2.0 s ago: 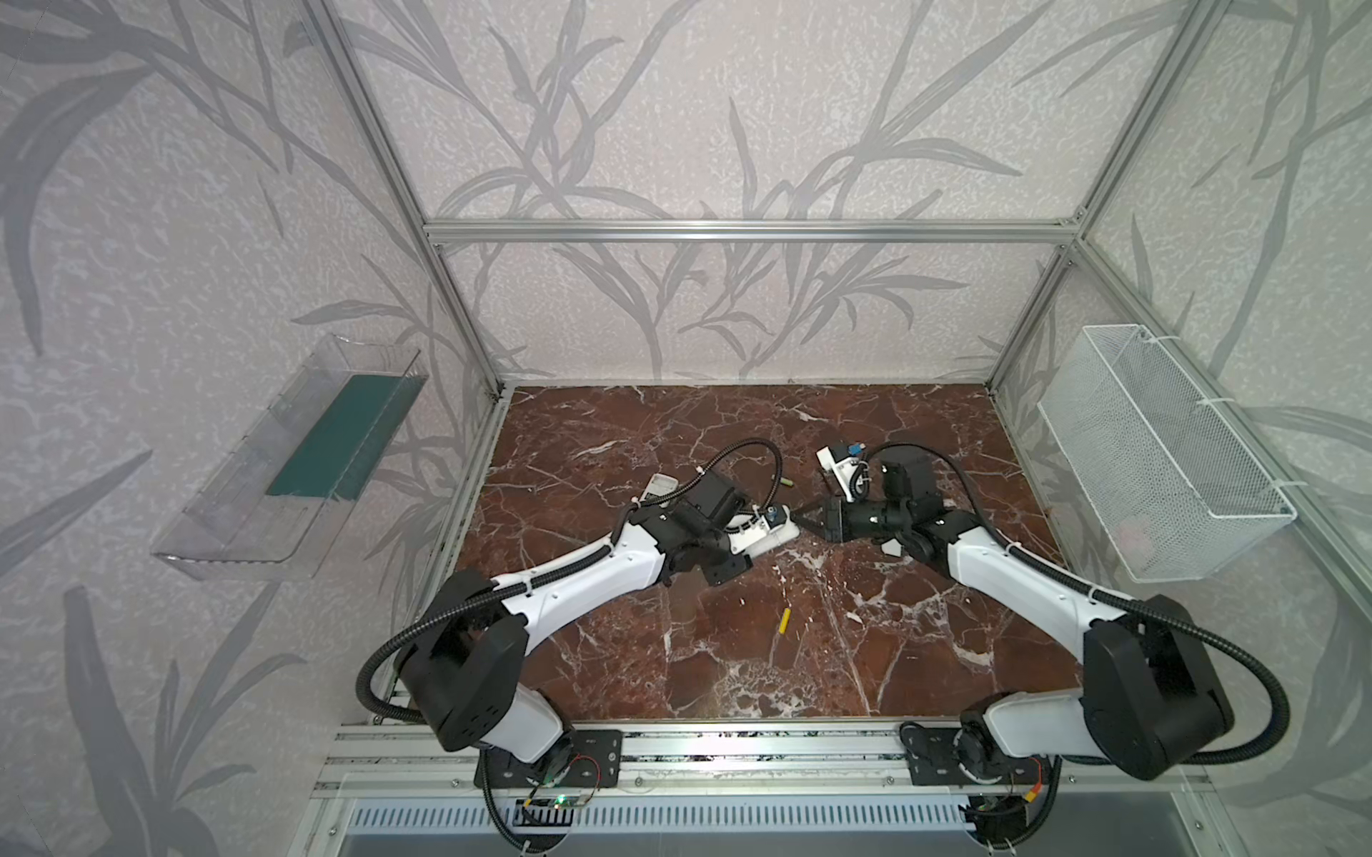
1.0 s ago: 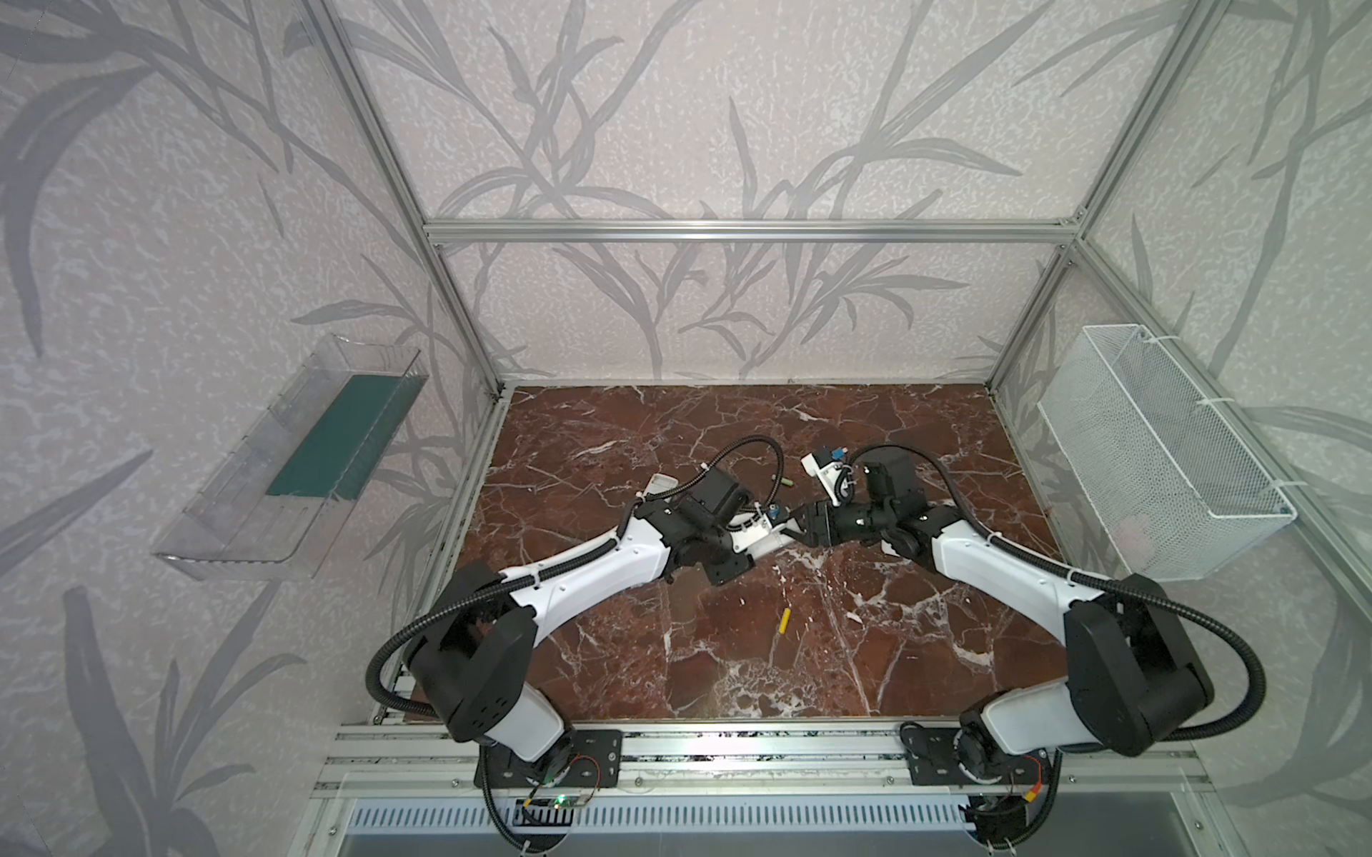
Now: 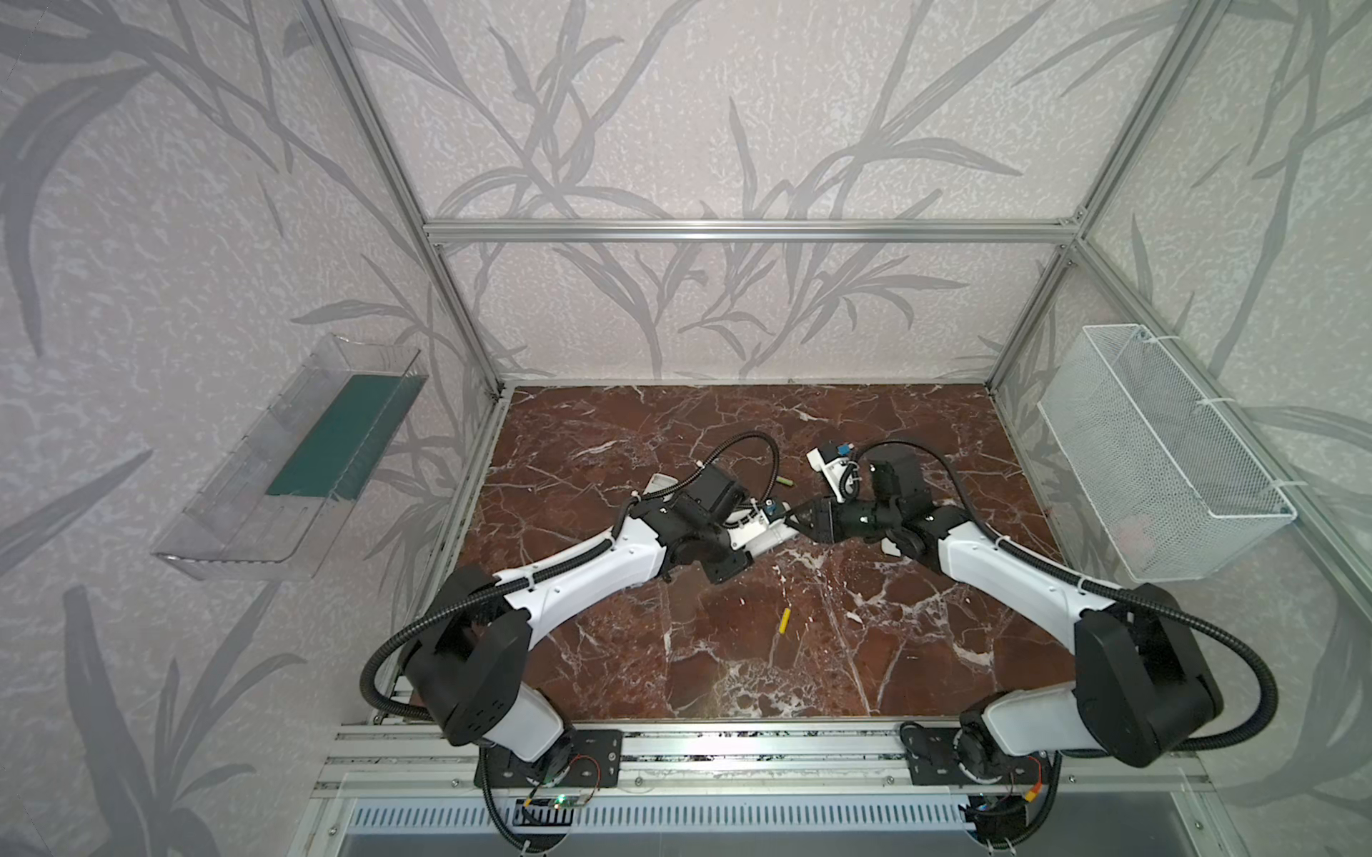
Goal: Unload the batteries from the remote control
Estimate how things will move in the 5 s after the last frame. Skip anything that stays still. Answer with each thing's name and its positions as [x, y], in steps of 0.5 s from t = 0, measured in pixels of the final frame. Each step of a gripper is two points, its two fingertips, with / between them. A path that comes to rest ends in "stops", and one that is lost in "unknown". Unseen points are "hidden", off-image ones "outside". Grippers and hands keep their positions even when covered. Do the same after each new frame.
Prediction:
white remote control: [759, 538] [759, 538] [759, 538] [759, 538] [757, 538] [757, 538] [755, 539] [753, 541] [747, 541] [741, 552] [737, 563]
white battery cover: [782, 525] [782, 524] [782, 523] [782, 523] [782, 521] [782, 518] [782, 517] [785, 512] [793, 507] [811, 534] [815, 548]
robot's left gripper: [733, 535]/[747, 563] [734, 535]/[748, 563] [736, 535]/[750, 562] [737, 537]/[752, 564] [736, 538]/[752, 563] [738, 539]/[755, 564] [739, 540]/[755, 565] [730, 549]/[745, 574] [725, 544]/[740, 569] [716, 556]/[730, 581] [713, 566]/[726, 591]
robot's right gripper: [783, 518]/[790, 516] [783, 519]/[789, 518] [786, 516]/[791, 515] [786, 517]/[792, 516] [786, 515]/[792, 514] [786, 513]/[791, 512] [788, 511]/[793, 510] [786, 508]/[787, 507] [786, 508]/[787, 507] [809, 538]/[811, 538] [810, 549]/[813, 549]

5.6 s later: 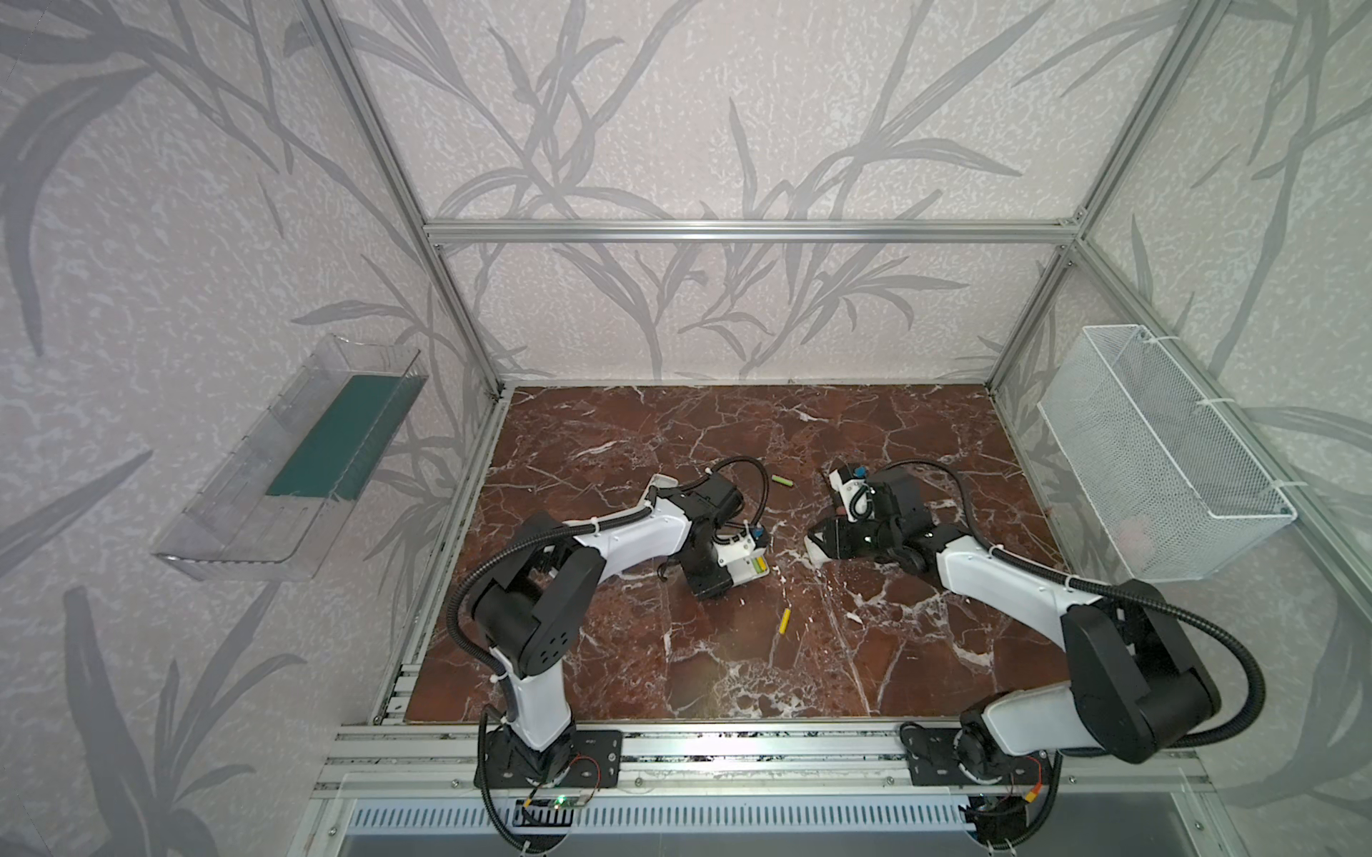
red and black screwdriver: [836, 503] [836, 503] [836, 503] [836, 503] [836, 503] [836, 503] [837, 503] [838, 500] [833, 503] [813, 526] [809, 547]
robot's left gripper: [709, 571]/[720, 596] [706, 569]/[716, 594] [702, 567]/[713, 594] [699, 562]/[713, 595] [697, 558]/[713, 592] [704, 513]/[730, 555] [694, 496]/[733, 537] [693, 493]/[733, 533] [694, 497]/[728, 543] [718, 484]/[741, 537] [750, 486]/[759, 539]
robot's right gripper: [809, 533]/[823, 532] [814, 532]/[830, 530] [823, 529]/[842, 528] [832, 526]/[852, 526] [837, 515]/[857, 515] [838, 517]/[857, 518] [837, 517]/[853, 519] [837, 516]/[846, 518] [835, 520]/[845, 519] [823, 547]/[832, 542] [820, 568]/[828, 562]

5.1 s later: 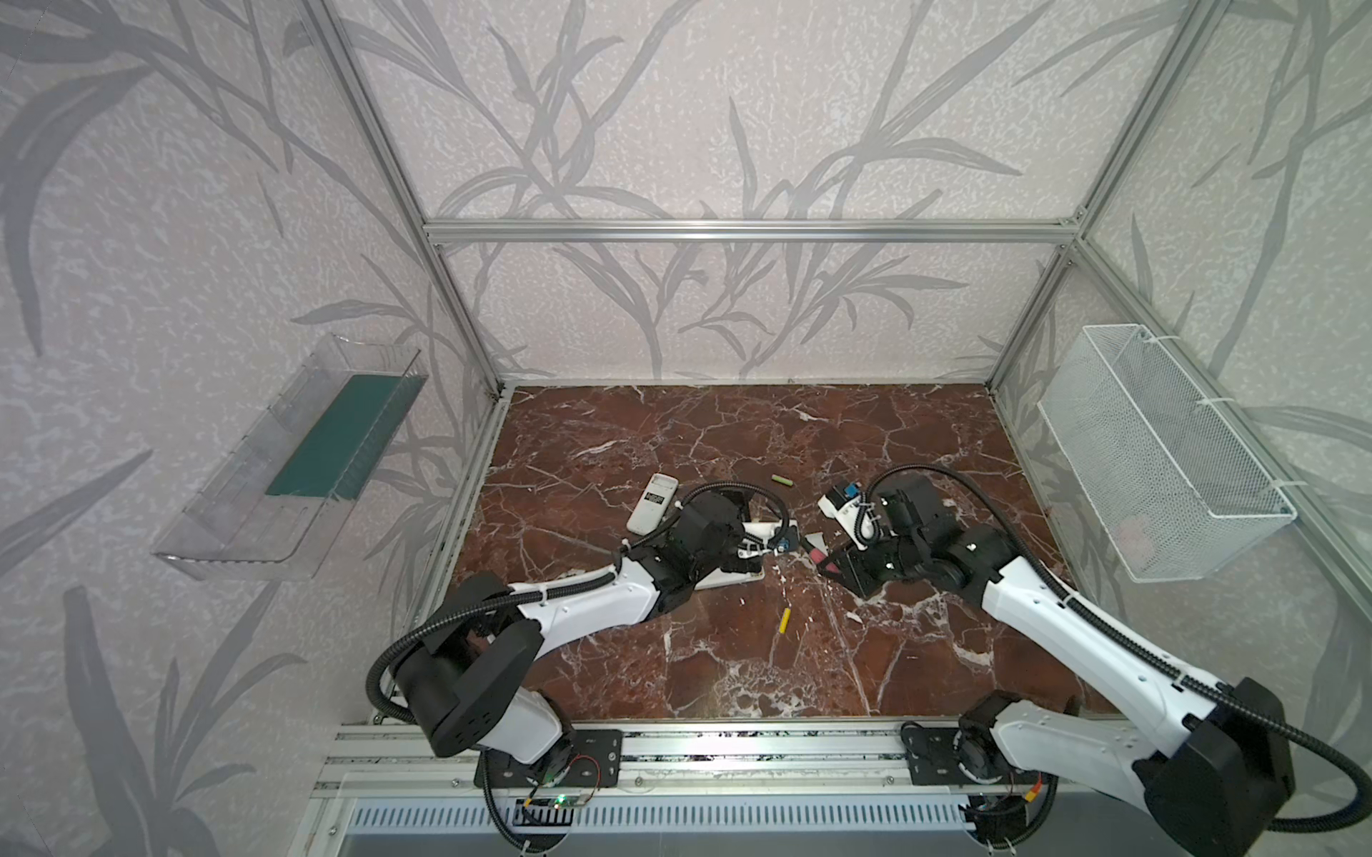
robot's left gripper: [754, 489]/[762, 539] [766, 508]/[769, 528] [768, 527]/[768, 532] [765, 527]/[765, 532] [765, 531]/[765, 534] [756, 550]/[756, 553] [754, 551]/[754, 554] [754, 552]/[754, 554] [753, 542]/[754, 553] [724, 515]/[730, 561] [707, 505]/[723, 560]
robot's right gripper: [819, 570]/[826, 564] [815, 576]/[822, 570] [812, 580]/[819, 574] [810, 573]/[821, 564] [816, 548]/[834, 534] [816, 551]/[830, 534] [811, 553]/[822, 537] [807, 558]/[815, 546] [805, 555]/[809, 549] [813, 550]/[819, 543] [816, 553]/[822, 546]

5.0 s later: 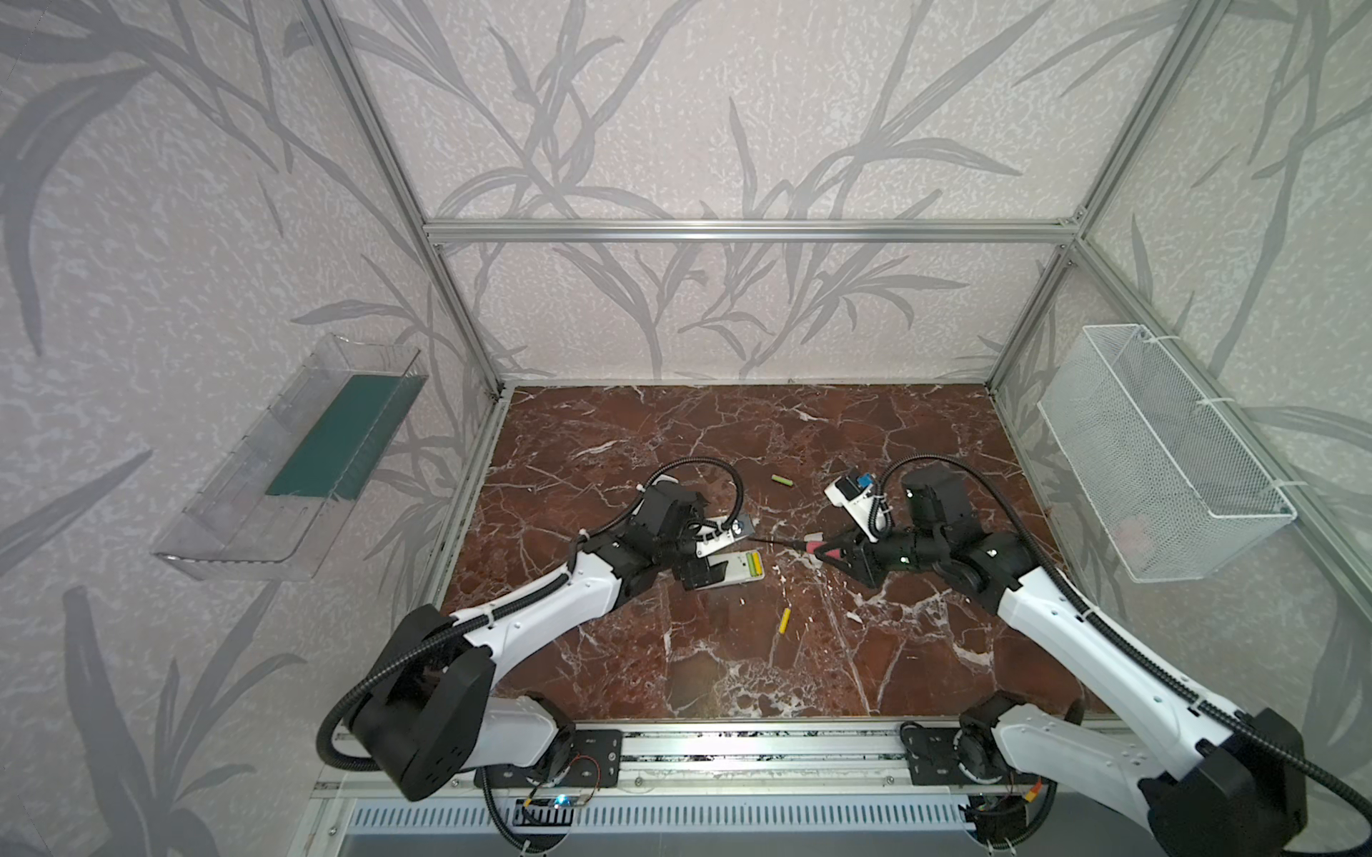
red and black screwdriver: [806, 544] [821, 561] [825, 568] [823, 568] [816, 572] [807, 580] [802, 583] stops
robot's left gripper: [707, 505]/[723, 560] [695, 489]/[724, 534] [691, 534]/[709, 576] [699, 558]/[710, 588] stops
robot's right gripper: [816, 553]/[822, 546] [827, 568]/[835, 562] [830, 575]/[838, 569] [823, 573]/[832, 568] [815, 586]/[823, 580] [806, 586]/[815, 579] [801, 589]/[809, 582] stops

